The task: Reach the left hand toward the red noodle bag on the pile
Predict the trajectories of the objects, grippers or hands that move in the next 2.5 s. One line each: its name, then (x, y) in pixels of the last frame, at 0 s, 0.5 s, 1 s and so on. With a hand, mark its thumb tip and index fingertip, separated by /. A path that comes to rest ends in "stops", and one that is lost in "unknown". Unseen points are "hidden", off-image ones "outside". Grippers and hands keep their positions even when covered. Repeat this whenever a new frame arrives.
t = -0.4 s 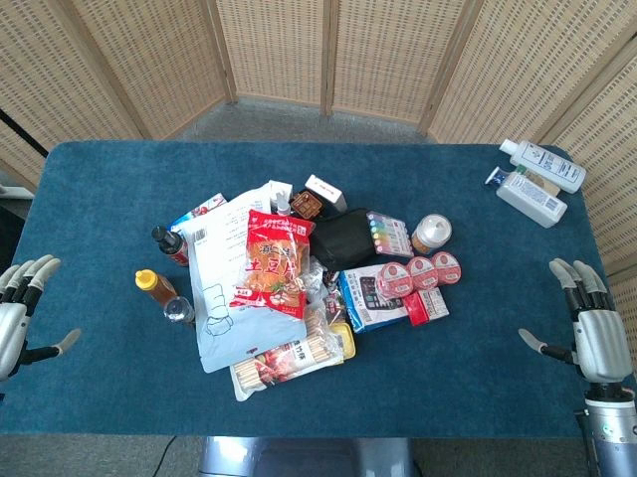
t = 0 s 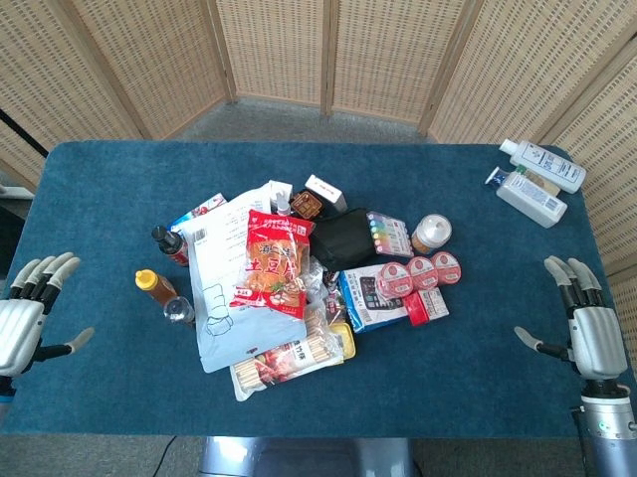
red snack bag: (273, 263) (273, 263) (273, 263) (282, 260) (290, 256) (294, 259)
left robot hand: (93, 329)/(79, 259) (171, 307)/(191, 250) (211, 286)/(256, 249) (255, 279)/(303, 253) (283, 275)/(311, 262) (284, 271)/(309, 260)
right robot hand: (515, 328)/(545, 260) (517, 326)/(550, 259) (520, 326)/(554, 258) (526, 324)/(564, 256) stops

